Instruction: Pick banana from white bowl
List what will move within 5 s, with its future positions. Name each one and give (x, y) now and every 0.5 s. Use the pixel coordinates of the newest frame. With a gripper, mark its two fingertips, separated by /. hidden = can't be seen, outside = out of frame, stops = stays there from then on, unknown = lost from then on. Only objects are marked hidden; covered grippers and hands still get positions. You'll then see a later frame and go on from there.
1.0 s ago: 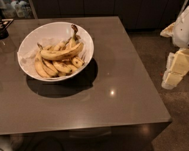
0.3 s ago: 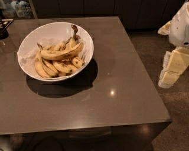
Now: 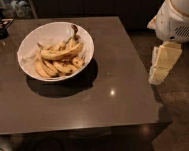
robot gripper: (154, 83)/(148, 27) (139, 79)/(127, 22) (132, 75)/(120, 16) (114, 69)/(102, 14) (98, 66)/(85, 14) (85, 60)/(71, 15) (74, 55)/(62, 16) (72, 58)/(62, 28) (71, 60)/(65, 42) (69, 60)/(66, 49) (69, 60)/(66, 50)

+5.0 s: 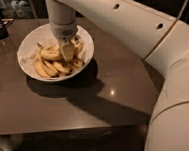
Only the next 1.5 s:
yellow spotted banana: (62, 54) (62, 52) (63, 50) (65, 45)
robot gripper: (69, 60)/(66, 50) (70, 59)/(67, 47) (71, 57)/(69, 45) (75, 56)/(72, 41)

